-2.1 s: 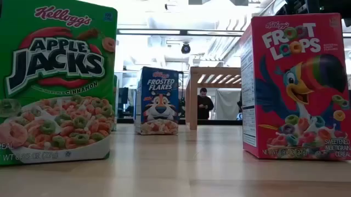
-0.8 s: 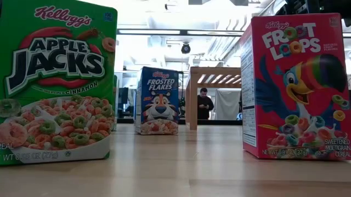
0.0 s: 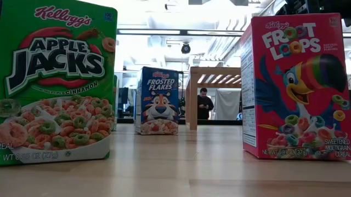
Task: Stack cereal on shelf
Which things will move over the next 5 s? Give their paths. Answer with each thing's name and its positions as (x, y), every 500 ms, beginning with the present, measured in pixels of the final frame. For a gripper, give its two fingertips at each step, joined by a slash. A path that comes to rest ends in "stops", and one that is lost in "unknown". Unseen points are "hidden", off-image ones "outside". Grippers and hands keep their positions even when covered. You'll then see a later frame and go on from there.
green Apple Jacks cereal box: (101, 103) (101, 103) (101, 103) (101, 103) (101, 103) (101, 103) (103, 99) (121, 86) (152, 69) (183, 52) (193, 50)
robot's left gripper: (100, 51)/(100, 51) (98, 23)/(98, 23) (111, 29)/(111, 29) (114, 52)/(113, 45) (108, 66)/(102, 58) (103, 79)/(98, 73) (93, 85)/(88, 81) (115, 48)/(112, 43) (156, 18)/(156, 14) (179, 41)/(179, 38) (185, 39)/(186, 36)

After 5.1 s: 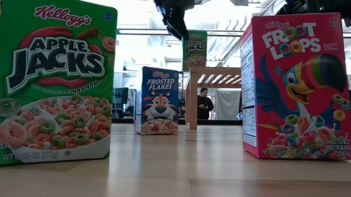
green Apple Jacks cereal box: (194, 50) (197, 49) (206, 43) (210, 48) (210, 50) (210, 50) (210, 50) (210, 50) (210, 50) (219, 49) (230, 48)
robot's left gripper: (187, 39)/(187, 35) (194, 34)/(195, 30) (205, 25)/(205, 22) (210, 31)/(211, 26) (209, 17)/(208, 10) (197, 9)/(196, 5) (168, 18)/(168, 14) (164, 27)/(164, 23) (163, 29)/(163, 26) (163, 32)/(163, 29) (163, 35)/(163, 31)
robot's right gripper: (252, 29)/(252, 29) (252, 29)/(252, 29) (252, 29)/(252, 29) (252, 29)/(252, 29) (252, 29)/(252, 29) (252, 29)/(252, 29) (248, 1)/(248, 1) (217, 14)/(218, 16) (210, 30)/(212, 34) (210, 39)/(211, 43) (219, 34)/(219, 36)

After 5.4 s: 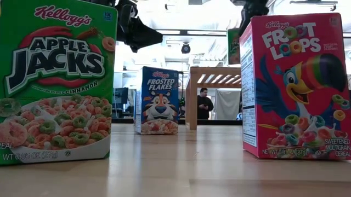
green Apple Jacks cereal box: (239, 47) (238, 61) (238, 65) (238, 66) stops
robot's left gripper: (163, 35)/(163, 31) (163, 35)/(163, 31) (162, 37)/(162, 33) (162, 39)/(162, 35) (161, 34)/(161, 33) (156, 34)/(156, 34) (156, 40)/(156, 40) (156, 41)/(156, 41) (156, 37)/(156, 37) (157, 28)/(157, 28) (158, 26)/(158, 26)
robot's right gripper: (240, 37)/(238, 37) (237, 54)/(236, 54) (237, 54)/(236, 54) (236, 44)/(235, 43) (242, 12)/(244, 11) (244, 8)/(244, 8) (240, 18)/(240, 19) outside/(292, 5) outside outside outside

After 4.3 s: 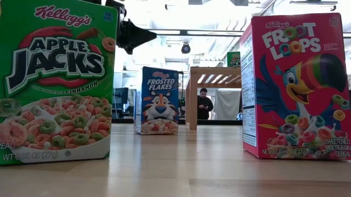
robot's right gripper: outside outside outside outside outside outside/(247, 3) (243, 26)/(242, 28) (270, 39)/(269, 40) (277, 47)/(274, 47) (269, 47)/(267, 45) (271, 32)/(272, 31)

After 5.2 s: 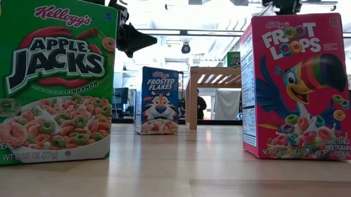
robot's right gripper: (279, 37)/(280, 37) (275, 71)/(275, 71) (286, 69)/(286, 69) (281, 70)/(281, 70) (294, 66)/(294, 66) (280, 68)/(280, 68) (281, 68)/(281, 68) (274, 68)/(274, 68) (275, 65)/(275, 65) (265, 70)/(265, 70) (266, 69)/(266, 69)

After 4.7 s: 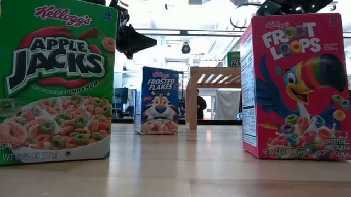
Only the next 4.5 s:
red Froot Loops cereal box: hidden hidden hidden hidden hidden hidden hidden hidden (148, 45) (173, 45)
robot's left gripper: (157, 37)/(157, 37) (156, 36)/(156, 36) (138, 25)/(138, 25) (103, 51)/(101, 47) (99, 71)/(95, 69) (98, 79)/(94, 78) (93, 89)/(87, 88) (92, 87)/(89, 86) (133, 39)/(134, 37) (172, 32)/(173, 30)
robot's right gripper: (267, 69)/(267, 69) (263, 67)/(263, 67) (248, 36)/(248, 36) (245, 26)/(245, 26) (247, 20)/(247, 20) (249, 17)/(249, 17) stops

